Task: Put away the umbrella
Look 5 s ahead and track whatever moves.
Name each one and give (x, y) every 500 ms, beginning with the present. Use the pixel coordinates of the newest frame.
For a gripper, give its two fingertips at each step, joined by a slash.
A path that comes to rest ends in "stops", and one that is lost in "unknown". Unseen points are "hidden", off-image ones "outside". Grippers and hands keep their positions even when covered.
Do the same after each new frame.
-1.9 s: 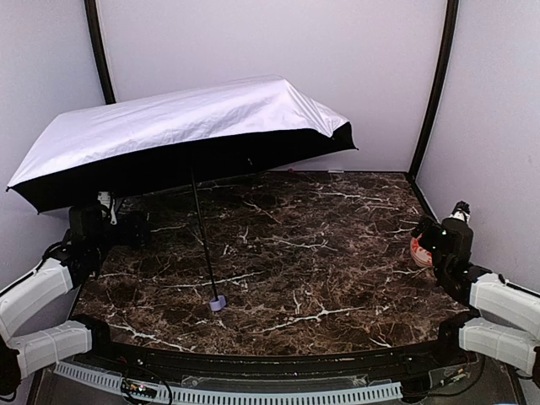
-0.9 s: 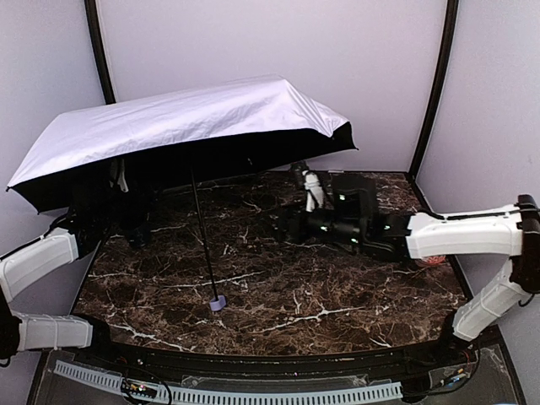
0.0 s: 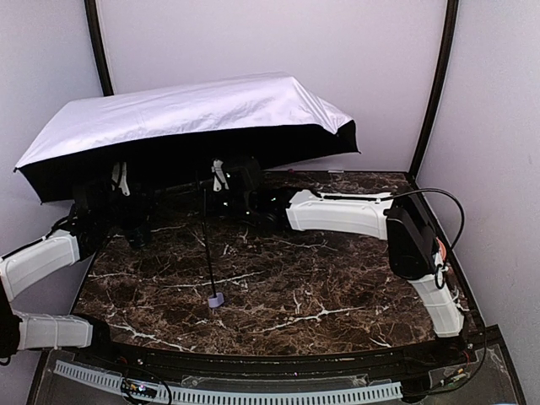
lavender folding umbrella: (187, 140) (238, 76) (236, 61) (229, 66) (225, 81) (227, 100) (230, 109) (232, 112) (234, 112) (236, 103) (243, 101)
robot's left gripper: (141, 186)/(165, 188) (195, 194)/(199, 213) (223, 218)/(219, 231) (222, 218)/(221, 222) (226, 220)/(225, 221) (230, 230)/(230, 231) (231, 233)/(231, 234) stops
robot's right gripper: (195, 198)/(196, 198) (221, 143)/(223, 143) (209, 125)/(211, 125) (199, 149)/(201, 149) (193, 136)/(204, 137) (215, 65)/(226, 75) (223, 72)/(230, 79) (228, 75)/(236, 84) (230, 75)/(235, 80) (231, 81)/(233, 83) (240, 91)/(244, 92)

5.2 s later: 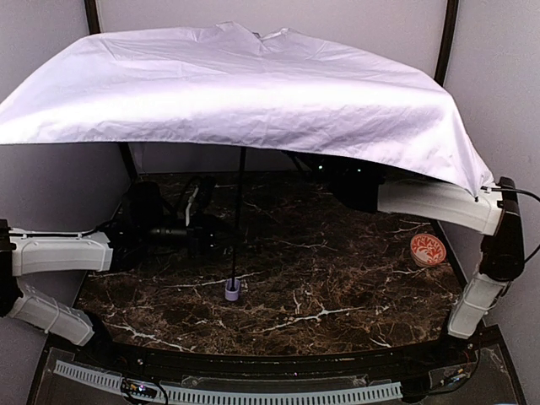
lavender folding umbrella: (246, 100) (266, 84) (251, 105) (255, 121) (243, 129) (235, 128) (236, 181) (236, 179) (241, 189) (245, 205) (247, 209)
robot's left gripper: (243, 233)/(243, 234) (248, 213)/(248, 215) (245, 209)/(246, 210) (247, 211)/(248, 212) (245, 214)/(249, 223) (248, 209)/(249, 210) (254, 216)/(255, 217) (258, 218)/(259, 219) (258, 218)/(259, 219) (250, 208)/(251, 210) (250, 214)/(251, 216)
robot's right gripper: (237, 99)/(243, 100) (230, 159)/(238, 157) (223, 187)/(234, 183) (222, 112)/(237, 109) (229, 126)/(232, 126) (219, 156)/(221, 156) (223, 137)/(236, 137) (233, 116)/(253, 115) (240, 120)/(247, 120) (228, 119)/(234, 118) (234, 130)/(240, 130)

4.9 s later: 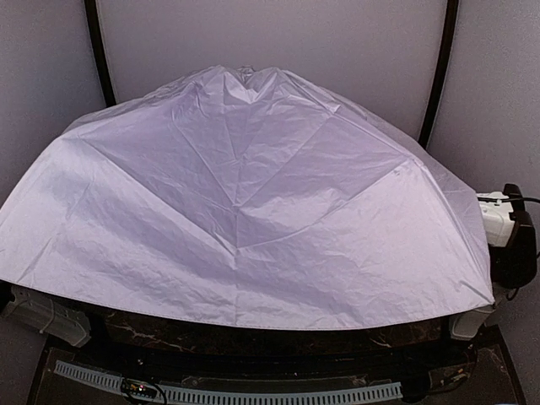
lavender folding umbrella: (246, 211) (248, 198) (246, 172) (246, 180) (249, 186) (281, 181) (327, 176) (343, 190) (340, 206) (309, 222) (298, 223)
robot's left gripper: (250, 214)/(251, 215) (250, 216)/(251, 217) (251, 219)/(253, 220) (250, 223)/(251, 224) (256, 225)/(257, 226) (255, 209)/(261, 223) (234, 242)/(231, 264) (145, 148)/(146, 172) (222, 110)/(244, 121) (246, 109)/(262, 124) (255, 109)/(266, 124)
robot's right gripper: (233, 129)/(239, 129) (233, 138)/(238, 138) (234, 152)/(240, 152) (232, 159)/(239, 160) (239, 159)/(245, 160) (276, 172)/(282, 171) (346, 124)/(351, 125) (365, 119)/(371, 118) (309, 143)/(313, 140) (260, 157)/(265, 153) (254, 169)/(260, 162)

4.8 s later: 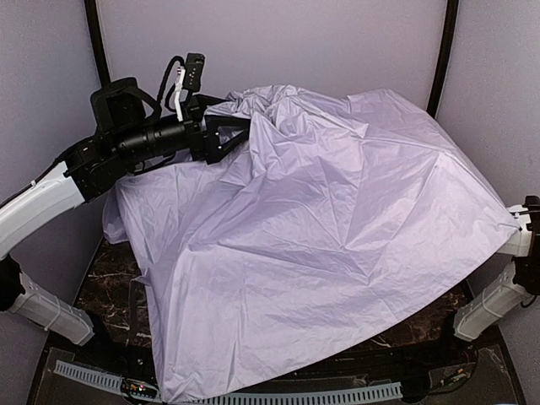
lavender folding umbrella: (304, 228) (288, 214) (272, 201) (262, 191) (267, 194) (258, 201) (249, 209) (253, 205) (261, 198) (273, 186) (274, 186)
robot's left gripper: (245, 110)/(260, 128) (261, 113)/(266, 124) (243, 115)/(249, 128) (198, 107)/(213, 117) (238, 109)/(247, 123) (258, 120)/(261, 142) (269, 118)/(271, 141) (262, 114)/(270, 138) (232, 110)/(251, 147) (157, 121)/(176, 151) (190, 135)/(213, 160)
robot's right gripper: (257, 165)/(262, 159) (246, 179)/(254, 169) (254, 220)/(278, 181) (364, 204)/(389, 182) (392, 98)/(404, 73) (271, 185)/(274, 143) (249, 185)/(251, 158) (261, 175)/(262, 170) (285, 165)/(285, 164) (298, 161)/(299, 160) (295, 163)/(295, 163)

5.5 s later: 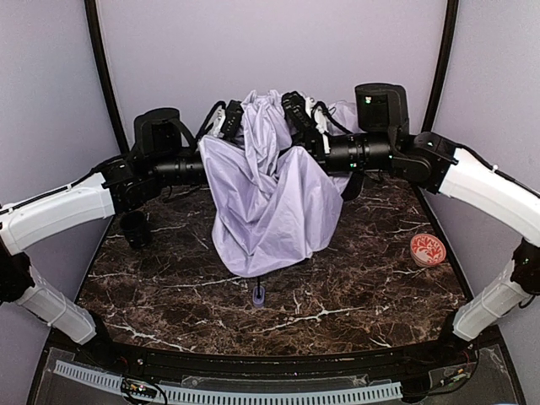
lavender folding umbrella: (274, 186) (270, 163) (270, 203) (260, 285) (272, 266) (281, 252) (263, 277) (273, 250) (283, 241) (286, 259) (282, 277)
robot's left gripper: (271, 155)/(279, 178) (271, 142)/(275, 156) (274, 133)/(279, 146) (243, 273)/(247, 281) (262, 225)/(268, 236) (272, 183)/(279, 197) (240, 282)/(245, 292) (233, 222)/(251, 252) (206, 197)/(227, 225) (248, 232)/(263, 264) (260, 232)/(260, 233)
robot's right gripper: (262, 164)/(262, 161) (249, 134)/(251, 129) (247, 131)/(250, 126) (260, 266)/(261, 264) (255, 215)/(258, 211) (263, 171)/(264, 167) (257, 271)/(257, 270) (266, 233)/(267, 232) (287, 205)/(287, 205) (262, 229)/(269, 230) (278, 232)/(303, 233)

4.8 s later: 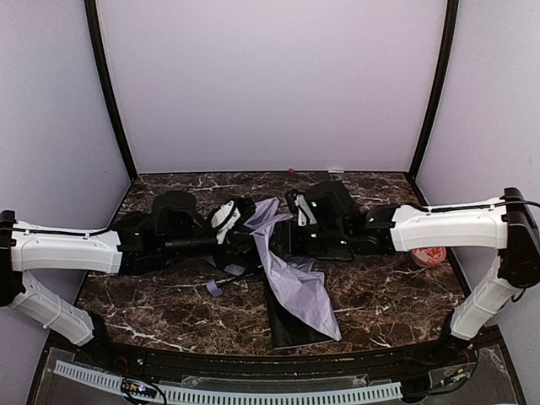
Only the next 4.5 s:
lavender folding umbrella: (285, 277) (278, 277) (271, 278) (272, 280) (277, 283) (281, 282) (283, 275) (285, 272) (288, 264) (289, 257)
robot's left gripper: (258, 234)/(260, 240) (264, 224)/(265, 225) (267, 173)/(267, 173) (264, 214)/(265, 214) (265, 216)/(266, 217) (263, 205)/(267, 208) (215, 165)/(237, 182) (279, 207)/(285, 242) (284, 232)/(287, 246) (257, 249)/(266, 266)
robot's right gripper: (261, 243)/(281, 245) (310, 212)/(334, 209) (287, 255)/(299, 247) (318, 241)/(332, 235) (306, 256)/(320, 236) (299, 269)/(300, 268) (298, 235)/(298, 235) (301, 233)/(301, 233) (305, 204)/(319, 209) (317, 248)/(330, 244)

